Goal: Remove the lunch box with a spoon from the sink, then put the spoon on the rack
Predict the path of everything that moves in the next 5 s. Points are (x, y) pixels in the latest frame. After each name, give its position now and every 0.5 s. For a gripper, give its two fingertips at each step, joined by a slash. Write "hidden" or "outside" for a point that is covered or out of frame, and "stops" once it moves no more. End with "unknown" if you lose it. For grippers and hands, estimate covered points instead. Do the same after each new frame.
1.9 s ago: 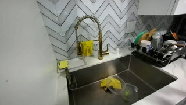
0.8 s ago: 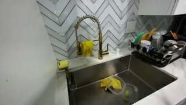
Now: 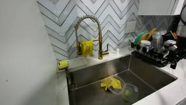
clear plastic lunch box: (130, 93) (130, 93) (130, 93) (130, 93) (130, 93) (130, 93) (130, 93) (128, 91) (128, 88) (130, 83) (133, 79)
green plastic spoon: (127, 96) (127, 96) (127, 96) (127, 96) (127, 96) (127, 96) (127, 96) (124, 93) (124, 90) (128, 85) (131, 81)
gripper: outside/(174, 68) (156, 70)/(147, 75) (146, 73)/(139, 77) (143, 78)/(137, 83) (135, 81)/(130, 86) (131, 81)/(127, 87) (131, 84)/(128, 87) (129, 84)/(128, 84) (128, 82)/(128, 82) (133, 77)/(133, 77) (137, 71)/(136, 71)

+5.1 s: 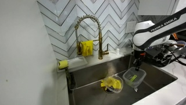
clear plastic lunch box: (134, 77) (134, 78) (140, 75) (161, 71) (176, 65) (183, 64) hidden hidden hidden hidden hidden
green plastic spoon: (132, 79) (132, 80) (138, 78) (159, 74) (176, 70) (184, 72) hidden hidden hidden (184, 72) (179, 73)
gripper: (137, 70)/(137, 70) (138, 71)/(137, 71) (139, 69)/(138, 69) (160, 61)/(159, 62) (179, 53)/(178, 54) outside outside outside outside outside outside

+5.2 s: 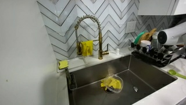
gripper: outside outside outside outside outside outside outside outside outside outside/(183, 63) outside/(183, 71)

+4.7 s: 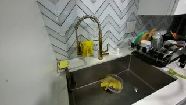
green plastic spoon: (177, 74) (177, 74) (177, 74) (177, 74) (177, 73) (177, 71) (184, 65) hidden hidden hidden hidden
gripper: outside/(182, 67) outside/(183, 71) (182, 69)/(176, 73) (179, 72)/(175, 76) (176, 73)/(175, 75) (176, 72)/(176, 73) outside outside outside outside outside

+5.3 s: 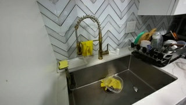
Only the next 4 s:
green plastic spoon: hidden (184, 33) (183, 34) (181, 35) (179, 37) (177, 38) stops
gripper: outside outside/(185, 34) (183, 34)/(182, 35) (181, 35)/(179, 36) (182, 33)/(179, 37) outside/(184, 35) outside outside outside

